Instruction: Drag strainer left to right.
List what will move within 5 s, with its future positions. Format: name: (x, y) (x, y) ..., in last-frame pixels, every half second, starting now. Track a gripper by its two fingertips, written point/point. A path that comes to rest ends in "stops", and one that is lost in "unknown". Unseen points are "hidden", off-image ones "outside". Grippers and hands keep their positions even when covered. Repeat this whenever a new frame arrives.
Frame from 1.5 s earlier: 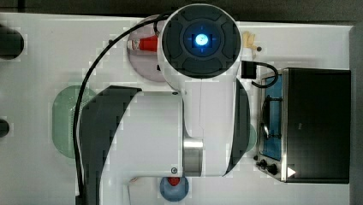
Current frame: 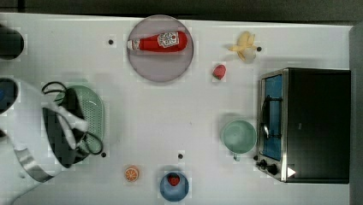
green oval strainer: (79, 122) (79, 122) (83, 122) (105, 118) (112, 117) (117, 115) (143, 111) (166, 111) (181, 114) (183, 115) (184, 115)
gripper: (84, 150)/(75, 122) (67, 141)/(62, 115) (93, 145)/(91, 122) (114, 134)/(115, 112) (120, 135)/(121, 113) (134, 137)/(135, 115) (160, 131)/(162, 108) (186, 134)/(188, 112) (198, 136)/(200, 113) (205, 134)/(206, 111) (204, 135)/(197, 111)

